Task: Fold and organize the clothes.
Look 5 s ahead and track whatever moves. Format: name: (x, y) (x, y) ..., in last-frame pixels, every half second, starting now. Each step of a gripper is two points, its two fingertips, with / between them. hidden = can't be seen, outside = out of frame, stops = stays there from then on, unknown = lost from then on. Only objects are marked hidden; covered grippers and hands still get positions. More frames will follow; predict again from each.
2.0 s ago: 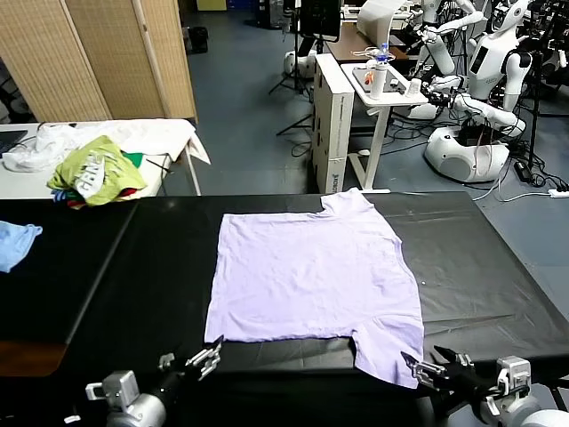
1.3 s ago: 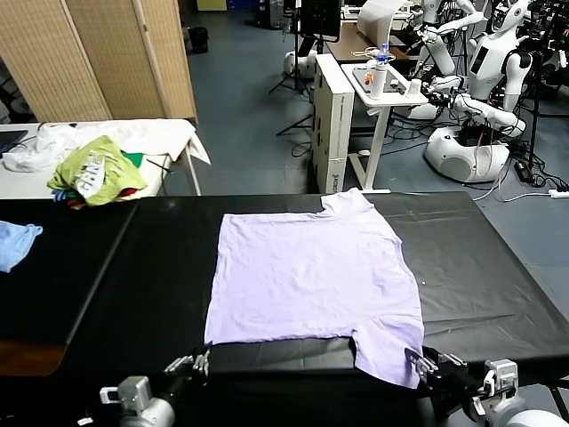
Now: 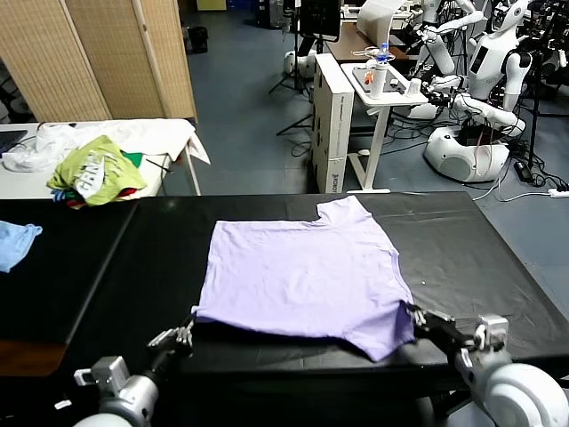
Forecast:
lavender T-shirt: (307, 278) (300, 266) (298, 262) (297, 263) (295, 266) (294, 271) (292, 277) (290, 284) (287, 293) stops
left gripper: (192, 314)/(196, 312) (188, 296)/(192, 295) (185, 290)/(189, 289) (176, 290)/(200, 291) (171, 295)/(203, 296) (173, 306)/(194, 306) (175, 318)/(184, 317) (164, 326)/(179, 325) (144, 332)/(178, 331) (149, 307)/(181, 307) (172, 261)/(188, 262)
right gripper: (401, 302)/(405, 303) (381, 276)/(386, 277) (380, 276)/(384, 277) (377, 285)/(399, 282) (379, 297)/(406, 292) (385, 310)/(403, 307) (392, 324)/(400, 322) (389, 332)/(403, 327) (380, 336)/(408, 325) (369, 308)/(396, 297) (357, 259)/(372, 253)

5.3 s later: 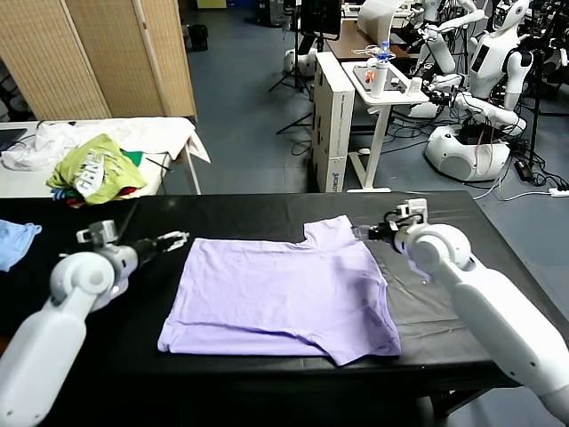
lavender T-shirt: (285, 296) (285, 296) (285, 296) (285, 296) (285, 296) (282, 295) (281, 301) (280, 310) (281, 315) stops
left gripper: (185, 233)/(192, 236) (192, 235)/(199, 239) (199, 238)/(205, 242) (200, 238)/(205, 242) (199, 238)/(203, 240) (191, 232)/(195, 234) (184, 248)/(187, 249) (180, 270)/(184, 271) (178, 290)/(182, 290) (175, 302)/(178, 302) (161, 300)/(183, 301)
right gripper: (350, 230)/(357, 226) (346, 234)/(353, 230) (342, 239)/(348, 234) (346, 239)/(351, 235) (351, 238)/(355, 236) (353, 227)/(357, 225) (364, 239)/(367, 237) (372, 266)/(375, 263) (375, 296)/(378, 294) (374, 306)/(379, 304) (365, 301)/(385, 295)

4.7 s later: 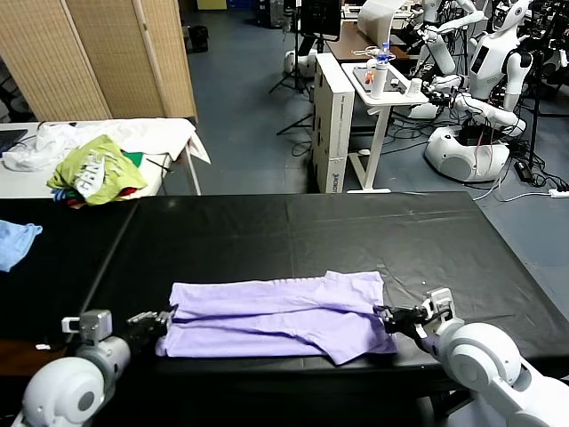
lavender T-shirt: (279, 318) (279, 318) (279, 318) (279, 318) (279, 317) (280, 316) (280, 314) (281, 313) (281, 313) (280, 313) (261, 311)
left gripper: (174, 306)/(178, 306) (153, 295)/(187, 297) (164, 282)/(192, 284) (173, 281)/(196, 283) (172, 287)/(195, 285) (168, 290)/(194, 289) (164, 292)/(193, 292) (161, 296)/(193, 296) (165, 306)/(191, 303) (169, 308)/(185, 306) (156, 304)/(160, 303)
right gripper: (373, 309)/(378, 307) (359, 296)/(390, 286) (360, 271)/(388, 265) (358, 271)/(383, 268) (361, 276)/(381, 272) (362, 275)/(386, 271) (364, 274)/(391, 271) stops

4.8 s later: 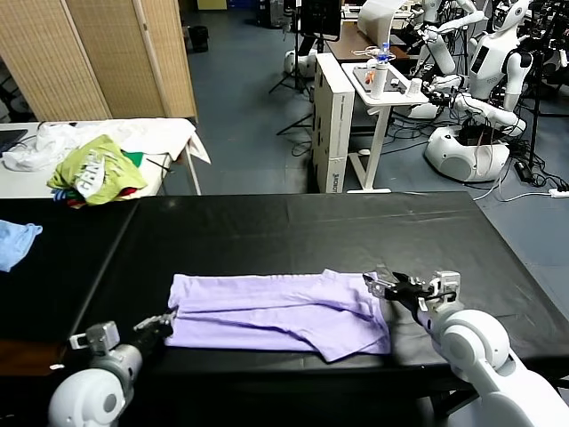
lavender T-shirt: (277, 313) (236, 309) (246, 308) (266, 308) (272, 309) stops
left gripper: (173, 310)/(178, 308) (130, 296)/(134, 295) (185, 291)/(190, 289) (256, 288)/(261, 285) (282, 288)/(288, 285) (290, 291)/(299, 289) (284, 286)/(315, 282) (229, 274)/(264, 272) (209, 275)/(247, 272) (199, 281)/(236, 275) (200, 294)/(232, 287)
right gripper: (362, 274)/(392, 272) (361, 275)/(391, 273) (369, 284)/(401, 281) (376, 294)/(410, 290) (372, 301)/(406, 296) (364, 301)/(397, 296) (347, 300)/(380, 292) (324, 303)/(350, 293) (312, 313)/(334, 301) (312, 301)/(342, 288) (329, 284)/(362, 274)

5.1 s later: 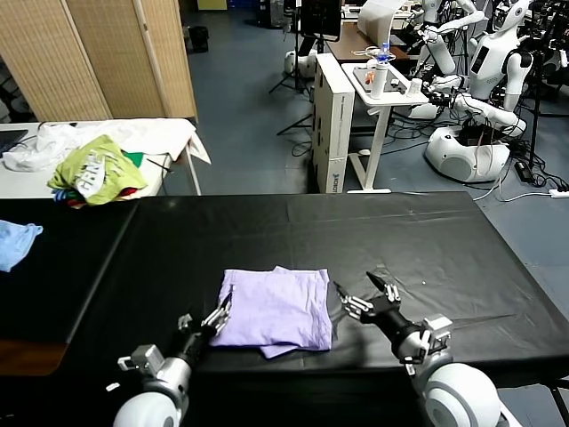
lavender T-shirt: (274, 310) (274, 310) (257, 307) (194, 296) (148, 285) (174, 274) (210, 292) (222, 300) (223, 300) (223, 299) (230, 305)
left gripper: (200, 297)/(232, 290) (212, 302)/(239, 297) (207, 301)/(220, 294) (145, 284)/(154, 280) (109, 270)/(115, 268) (175, 269)/(181, 267) (245, 292)/(252, 290) (248, 302)/(272, 304) (218, 302)/(251, 305) (195, 303)/(233, 307) (180, 304)/(219, 306)
right gripper: (333, 281)/(366, 271) (337, 278)/(370, 270) (338, 278)/(371, 270) (340, 279)/(373, 271) (342, 281)/(375, 273) (341, 286)/(375, 279) (335, 289)/(368, 282) (311, 301)/(341, 298) (273, 311)/(294, 310) (251, 317)/(264, 317) (266, 321)/(271, 320)

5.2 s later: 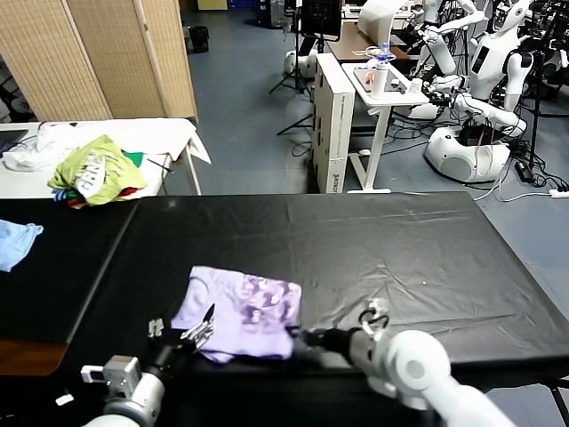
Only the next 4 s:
lavender T-shirt: (239, 315) (282, 314) (295, 314) stops
left gripper: (172, 302)/(214, 304) (166, 303)/(209, 305) (165, 301)/(208, 303) (166, 300)/(209, 302) (166, 298)/(208, 299) (161, 295)/(202, 293) (151, 316)/(196, 313) (145, 340)/(194, 334) (145, 346)/(194, 341)
right gripper: (285, 329)/(291, 327) (340, 309)/(345, 307) (349, 311)/(362, 307) (348, 295)/(379, 286) (354, 295)/(386, 282) (366, 269)/(401, 258) (379, 300)/(418, 290) (389, 330)/(429, 321) (389, 342)/(429, 335)

